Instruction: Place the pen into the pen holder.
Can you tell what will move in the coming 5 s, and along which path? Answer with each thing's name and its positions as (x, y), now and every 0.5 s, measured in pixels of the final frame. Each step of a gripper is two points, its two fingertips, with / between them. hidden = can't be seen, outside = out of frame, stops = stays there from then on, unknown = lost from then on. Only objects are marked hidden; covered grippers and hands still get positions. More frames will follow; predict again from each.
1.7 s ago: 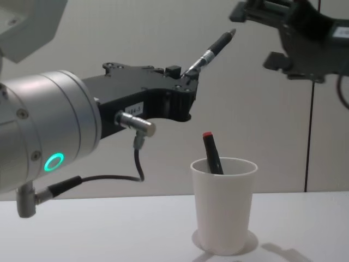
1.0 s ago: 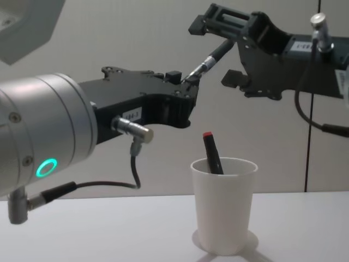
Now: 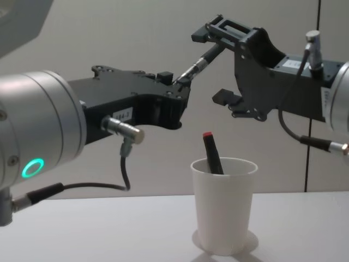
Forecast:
black and silver ballpoint pen: (193, 71) (192, 72) (193, 72) (194, 73) (195, 74) (195, 74) (196, 75) (200, 70) (209, 58) (222, 45) (250, 27)
left gripper: (165, 77)/(184, 82) (165, 78)/(184, 83) (165, 78)/(184, 83) (167, 79)/(186, 84) (167, 80)/(187, 85) (167, 79)/(187, 85) (167, 79)/(187, 86) (163, 78)/(193, 88) (153, 74)/(205, 93) (139, 70)/(210, 96) (111, 65)/(183, 91)
right gripper: (197, 37)/(219, 98) (192, 35)/(212, 97) (188, 33)/(206, 96) (185, 33)/(203, 95) (185, 39)/(200, 91) (187, 48)/(198, 85) (189, 56)/(196, 79) (194, 56)/(199, 70) (203, 43)/(208, 56) (210, 32)/(215, 46) outside

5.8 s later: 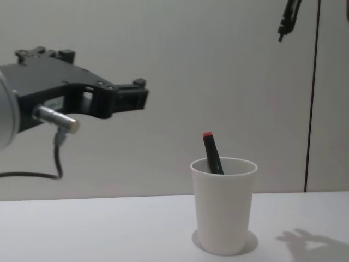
black and silver ballpoint pen: (294, 0) (271, 39) (247, 77) (225, 102) (222, 139) (224, 167) (235, 185) (236, 188) stops
left gripper: (67, 56)/(140, 83) (49, 50)/(123, 80) (30, 45)/(106, 76) (27, 44)/(104, 75) (26, 44)/(103, 75) (26, 44)/(103, 75) (26, 44)/(103, 75) (26, 44)/(103, 75) (34, 50)/(110, 80) (44, 58)/(118, 86) (55, 65)/(126, 92)
right gripper: outside outside (234, 64)/(251, 64) (213, 88)/(230, 88) (201, 97)/(223, 95) (193, 101)/(225, 96) (189, 95)/(236, 87) (230, 55)/(283, 46) (261, 41)/(309, 32) (287, 35)/(327, 26) (313, 29)/(345, 20)

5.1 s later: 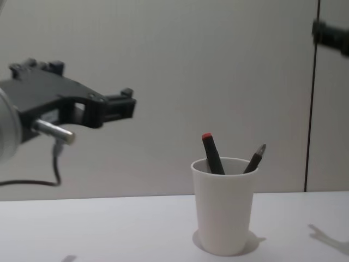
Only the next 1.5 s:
left gripper: (57, 67)/(128, 93) (95, 94)/(156, 115) (111, 106)/(167, 124) (122, 114)/(173, 130)
right gripper: (318, 28)/(348, 19) (307, 108)/(348, 103) (304, 132)/(348, 127) (303, 141)/(348, 135)

